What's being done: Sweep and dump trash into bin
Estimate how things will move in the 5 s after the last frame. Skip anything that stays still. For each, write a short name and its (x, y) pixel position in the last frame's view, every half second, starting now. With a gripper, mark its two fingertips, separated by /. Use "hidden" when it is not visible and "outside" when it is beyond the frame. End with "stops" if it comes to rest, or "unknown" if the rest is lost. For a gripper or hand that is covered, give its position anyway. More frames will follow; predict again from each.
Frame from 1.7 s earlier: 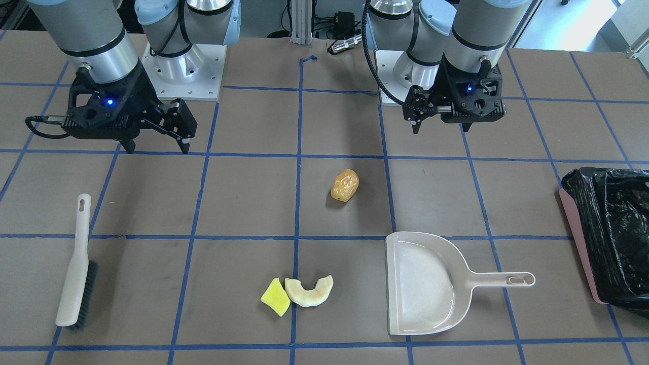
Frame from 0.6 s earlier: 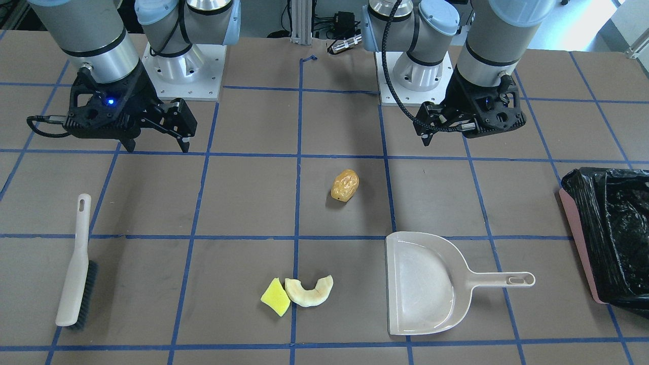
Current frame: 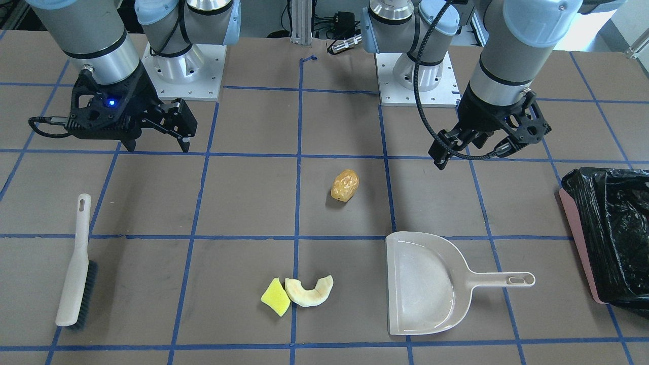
white dustpan: (440, 282) (440, 282) (440, 282) (440, 282) (440, 282) (440, 282) (440, 282) (439, 283) (434, 286) (429, 290) (417, 291)
robot's left gripper: (473, 148)/(438, 167) (467, 170)/(449, 200) (478, 184)/(466, 217) (492, 206)/(485, 243) (520, 243)/(521, 284) (512, 264)/(518, 306) (508, 261)/(514, 300) (504, 269)/(508, 292) (504, 276)/(508, 291) (512, 272)/(517, 287) (488, 271)/(493, 286)
robot's right gripper: (186, 149)/(137, 149) (184, 151)/(135, 150) (155, 155)/(105, 154) (88, 156)/(39, 156) (80, 170)/(31, 171) (85, 187)/(38, 192) (93, 208)/(50, 212) (102, 212)/(62, 215) (101, 216)/(67, 217) (98, 219)/(65, 219) (99, 220)/(73, 220)

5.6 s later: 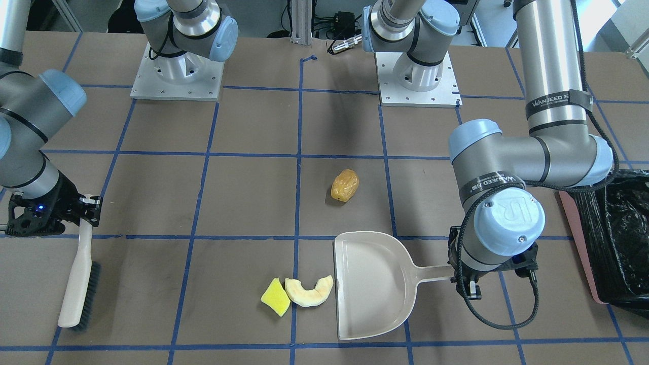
white hand brush: (80, 268) (99, 273) (118, 279) (153, 286) (201, 292) (244, 284) (275, 277) (302, 269) (313, 266) (269, 276) (257, 266)
white dustpan: (386, 282) (384, 281) (381, 281) (380, 281) (379, 281) (378, 282) (368, 282) (355, 281) (343, 280) (337, 276) (352, 264)
yellow sponge piece: (275, 297) (275, 297) (275, 297) (275, 297) (275, 297) (276, 297) (293, 293) (317, 287) (331, 284) (307, 288) (316, 280)
pale curved melon slice: (309, 293) (309, 293) (309, 293) (309, 293) (309, 293) (308, 294) (319, 296) (335, 299) (345, 301) (334, 300) (348, 288)
robot's left gripper: (452, 265)/(455, 280) (449, 264)/(452, 278) (446, 263)/(449, 278) (445, 264)/(448, 278) (444, 263)/(447, 278) (442, 263)/(445, 278) (438, 264)/(441, 279) (423, 266)/(425, 281) (407, 271)/(408, 286) (401, 272)/(402, 287) (410, 272)/(410, 287)
robot's right gripper: (96, 223)/(85, 223) (89, 226)/(77, 227) (114, 231)/(102, 232) (168, 234)/(156, 234) (215, 243)/(204, 242) (259, 237)/(248, 236) (298, 223)/(288, 223) (328, 212)/(317, 212) (322, 213)/(311, 213) (284, 218)/(272, 217) (264, 223)/(252, 222)

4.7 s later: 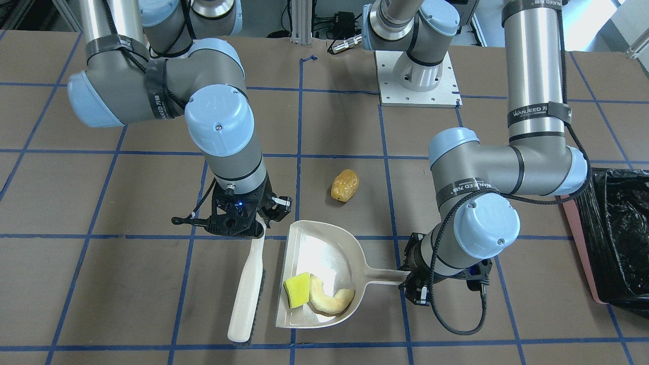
white hand brush: (249, 281) (262, 255) (275, 228) (287, 205) (298, 194) (309, 182) (326, 175) (350, 175) (344, 171) (329, 165) (312, 168)
white dustpan: (334, 275) (366, 255) (398, 235) (421, 218) (414, 208) (407, 198) (396, 193) (379, 194) (369, 199) (360, 207) (373, 211)
yellow sponge piece: (297, 290) (330, 272) (364, 254) (388, 238) (384, 227) (380, 216) (372, 211) (361, 213) (350, 212) (338, 210) (346, 214)
pale curved melon slice: (330, 299) (363, 280) (397, 260) (421, 243) (415, 230) (408, 218) (398, 211) (384, 213) (372, 217) (362, 223) (373, 227)
brown potato: (345, 186) (345, 186) (345, 186) (345, 186) (345, 186) (345, 186) (353, 186) (371, 186) (370, 190) (364, 195) (376, 198)
robot's left gripper: (402, 272)/(402, 287) (423, 269)/(424, 284) (470, 237)/(473, 252) (493, 207)/(496, 221) (487, 199)/(491, 211) (479, 175)/(483, 186) (445, 172)/(448, 183) (436, 174)/(439, 185) (426, 187)/(428, 198) (423, 194)/(426, 207) (418, 196)/(420, 209)
robot's right gripper: (270, 222)/(258, 221) (264, 219)/(251, 218) (274, 183)/(262, 182) (305, 155)/(294, 153) (314, 139)/(304, 137) (321, 137)/(311, 136) (337, 137)/(327, 135) (362, 136)/(352, 135) (357, 137)/(347, 136) (339, 125)/(328, 123) (323, 111)/(312, 110)

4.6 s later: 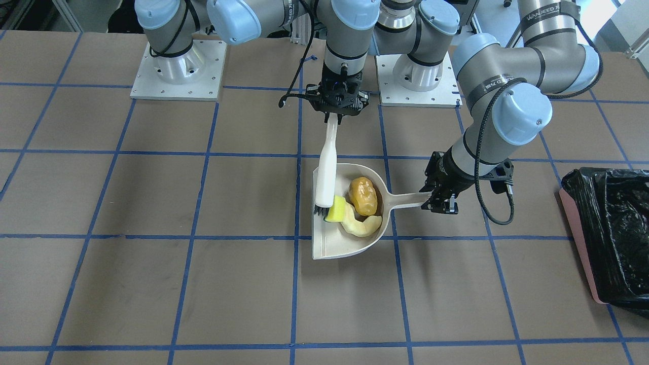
white hand brush: (327, 164) (309, 169) (292, 173) (243, 197) (171, 225) (114, 230) (57, 235) (55, 249) (60, 262) (66, 265) (71, 267)
white dustpan: (359, 208) (376, 212) (392, 216) (427, 219) (481, 217) (538, 211) (594, 204) (626, 206) (648, 208) hidden hidden
yellow sponge piece: (336, 210) (348, 214) (361, 219) (394, 221) (448, 220) (505, 214) (562, 208) (605, 211) (638, 214) hidden hidden
pale curved melon slice: (360, 224) (376, 228) (392, 232) (427, 235) (482, 233) (539, 226) (596, 219) hidden hidden hidden hidden
brown potato: (363, 196) (379, 198) (395, 201) (430, 202) (483, 199) (536, 190) (589, 182) (624, 184) (648, 187) hidden hidden
robot's left gripper: (422, 194)/(424, 207) (417, 196)/(420, 209) (440, 203)/(444, 216) (497, 201)/(502, 215) (553, 206)/(559, 220) (617, 200)/(626, 214) outside outside outside outside outside
robot's right gripper: (336, 122)/(326, 120) (321, 111)/(310, 109) (305, 118)/(294, 117) (262, 147)/(250, 146) (173, 176)/(159, 175) (117, 183)/(103, 182) (69, 182)/(54, 182) (73, 206)/(60, 206) (84, 213)/(71, 212) (90, 216)/(78, 216) (91, 221)/(79, 221)

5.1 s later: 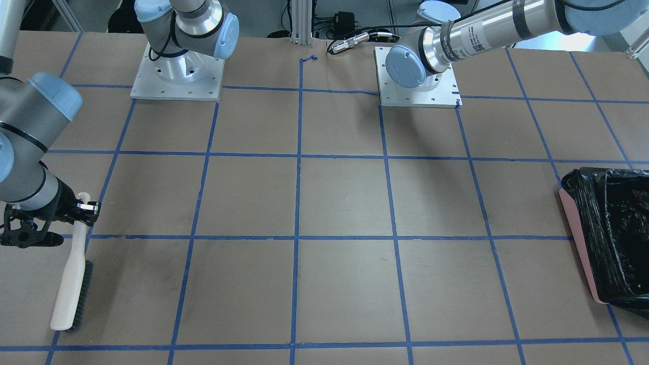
white hand brush: (73, 268) (74, 268) (74, 268) (79, 264) (85, 260) stops
white dustpan: hidden hidden hidden hidden (648, 243) (619, 257) (564, 283) (509, 308) (471, 302) (454, 292) (446, 285)
robot's left gripper: outside outside outside outside outside outside outside (584, 291)/(593, 308) (539, 287)/(544, 303) (523, 279)/(526, 295) (509, 275)/(512, 289)
robot's right gripper: (91, 221)/(79, 221) (92, 221)/(80, 221) (94, 221)/(81, 221) (97, 221)/(78, 221) (101, 222)/(72, 221) (93, 225)/(59, 223) (87, 225)/(45, 222) (87, 192)/(39, 188) (119, 161)/(69, 158) (140, 142)/(93, 138) (155, 144)/(109, 139)

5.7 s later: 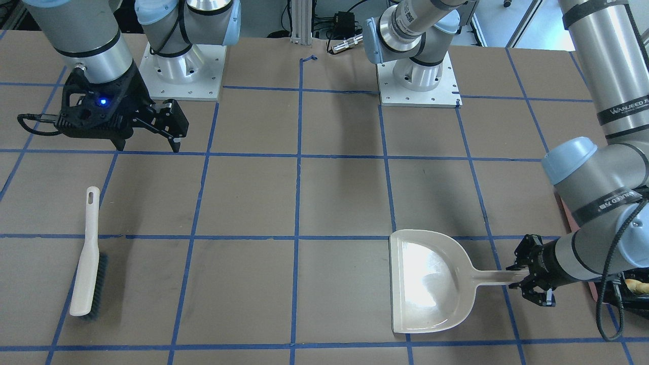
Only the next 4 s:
robot's left gripper: (508, 271)/(511, 286) (511, 271)/(514, 288) (523, 268)/(529, 295) (550, 259)/(561, 299) (548, 242)/(544, 285) (534, 226)/(508, 257) (506, 215)/(465, 235) (463, 192)/(417, 202) (442, 165)/(396, 169)

